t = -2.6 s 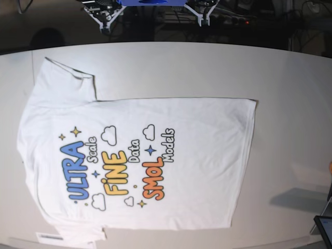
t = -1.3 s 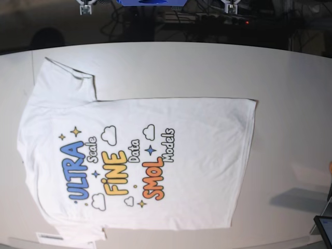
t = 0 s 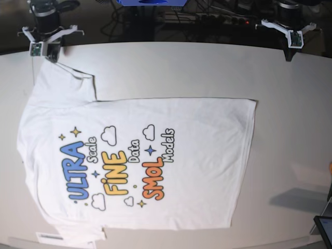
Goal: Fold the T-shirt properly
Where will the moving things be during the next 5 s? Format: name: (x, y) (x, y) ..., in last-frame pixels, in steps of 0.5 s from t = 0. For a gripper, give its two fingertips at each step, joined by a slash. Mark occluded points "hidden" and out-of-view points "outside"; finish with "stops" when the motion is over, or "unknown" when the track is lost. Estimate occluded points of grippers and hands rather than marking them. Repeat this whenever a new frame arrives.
robot's left gripper: (285, 56)/(285, 56) (277, 73)/(276, 73) (277, 75)/(277, 75) (277, 74)/(277, 74) (277, 73)/(276, 73) (276, 73)/(276, 73) (275, 69)/(275, 69) (279, 84)/(268, 84) (289, 85)/(278, 90) (267, 97)/(257, 102) (249, 108)/(239, 113)
robot's right gripper: (54, 60)/(54, 60) (29, 62)/(28, 62) (39, 56)/(27, 51) (42, 60)/(29, 54) (45, 66)/(33, 59) (66, 74)/(54, 70) (61, 69)/(59, 68) stops

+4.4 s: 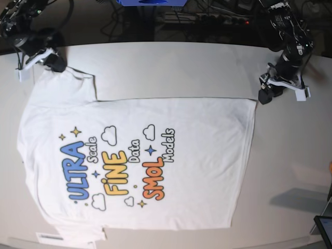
white printed T-shirt: (129, 157) (129, 157) (129, 157) (130, 156) (132, 152) (132, 145) (132, 143) (134, 146) (135, 149) (135, 154) (134, 159)
robot's left gripper: (270, 94)/(260, 100) (251, 108)/(241, 113) (243, 109)/(242, 109) (246, 104)/(245, 104) (245, 99)/(244, 100) (242, 85)/(242, 86) (244, 85)/(244, 85) (255, 91)/(254, 91) (257, 108)/(257, 108) (258, 114)/(257, 114) (255, 126)/(254, 126)
robot's right gripper: (61, 69)/(61, 69) (62, 69)/(61, 69) (62, 69)/(61, 69) (59, 69)/(59, 69) (49, 75)/(49, 75) (53, 60)/(52, 60) (50, 59)/(50, 59) (46, 73)/(45, 73) (37, 89)/(36, 89) (45, 114)/(44, 114) (37, 127)/(36, 127)

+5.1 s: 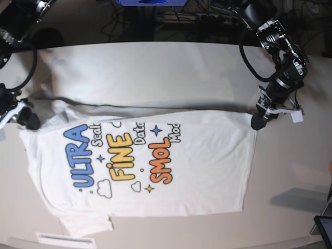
robot's left gripper: (252, 127)/(252, 127) (254, 129)/(254, 129) (255, 134)/(255, 135) (263, 134)/(263, 135) (271, 148)/(270, 158) (274, 123)/(263, 129) (244, 99)/(244, 99) (248, 91)/(247, 91) (270, 127)/(269, 127) (273, 122)/(273, 122) (267, 119)/(267, 119)
robot's right gripper: (37, 127)/(36, 127) (40, 136)/(39, 136) (52, 135)/(51, 135) (51, 144)/(47, 143) (53, 149)/(42, 147) (54, 131)/(39, 139) (78, 88)/(69, 94) (78, 85)/(78, 85) (60, 111)/(59, 111) (64, 117)/(64, 117) (67, 115)/(67, 115)

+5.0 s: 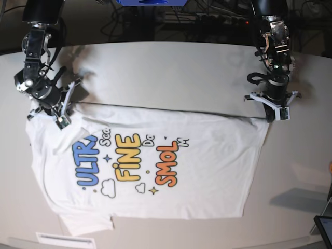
white printed T-shirt: (137, 162) (137, 162) (137, 162) (140, 161) (147, 151) (146, 140) (142, 128) (143, 122) (142, 119) stops
robot's left gripper: (267, 119)/(267, 119) (271, 109)/(270, 109) (268, 141)/(268, 141) (252, 127)/(252, 127) (260, 104)/(259, 104) (258, 95)/(258, 95) (262, 85)/(262, 85) (267, 76)/(267, 76) (267, 70)/(267, 70) (279, 74)/(279, 74) (280, 93)/(280, 93)
robot's right gripper: (67, 115)/(67, 115) (69, 113)/(68, 113) (69, 113)/(68, 113) (68, 113)/(68, 113) (69, 103)/(69, 103) (65, 87)/(65, 87) (59, 73)/(59, 74) (59, 71)/(59, 71) (56, 67)/(56, 67) (54, 70)/(53, 71) (48, 82)/(47, 82)

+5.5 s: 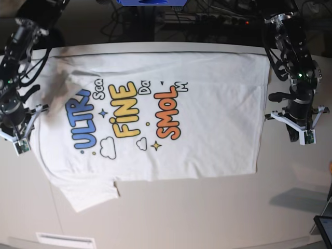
robot's left gripper: (290, 134)/(289, 134) (303, 150)/(299, 151) (305, 149)/(294, 151) (307, 149)/(296, 151) (309, 146)/(298, 148) (310, 147)/(299, 148) (309, 143)/(298, 145) (305, 147)/(294, 148) (285, 161)/(272, 166) (270, 160)/(258, 166) (259, 164)/(247, 170)
robot's right gripper: (27, 138)/(23, 139) (39, 169)/(34, 171) (56, 181)/(35, 185) (54, 183)/(36, 178) (53, 179)/(35, 174) (56, 174)/(38, 170) (61, 170)/(43, 167) (57, 169)/(54, 168) (57, 169)/(56, 169) (57, 169)/(56, 168) (56, 166)/(55, 166)

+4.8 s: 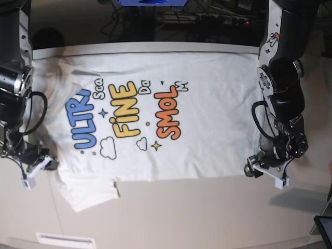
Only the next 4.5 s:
white printed T-shirt: (140, 118) (140, 118) (140, 118) (141, 118) (144, 115) (148, 114) (148, 112) (149, 110) (146, 106) (143, 102)
robot's left gripper: (258, 163)/(245, 169) (249, 167)/(237, 173) (244, 167)/(242, 168) (245, 165)/(245, 165) (257, 152)/(257, 152) (264, 157)/(263, 157) (268, 147)/(268, 147) (274, 138)/(273, 138) (271, 132)/(270, 132) (264, 120)/(263, 120)
robot's right gripper: (56, 168)/(55, 168) (56, 166)/(55, 166) (56, 166)/(56, 166) (56, 169)/(55, 169) (60, 172)/(59, 172) (59, 179)/(59, 179) (56, 180)/(55, 180) (55, 179)/(54, 178) (47, 171)/(47, 170) (49, 169)/(48, 169)

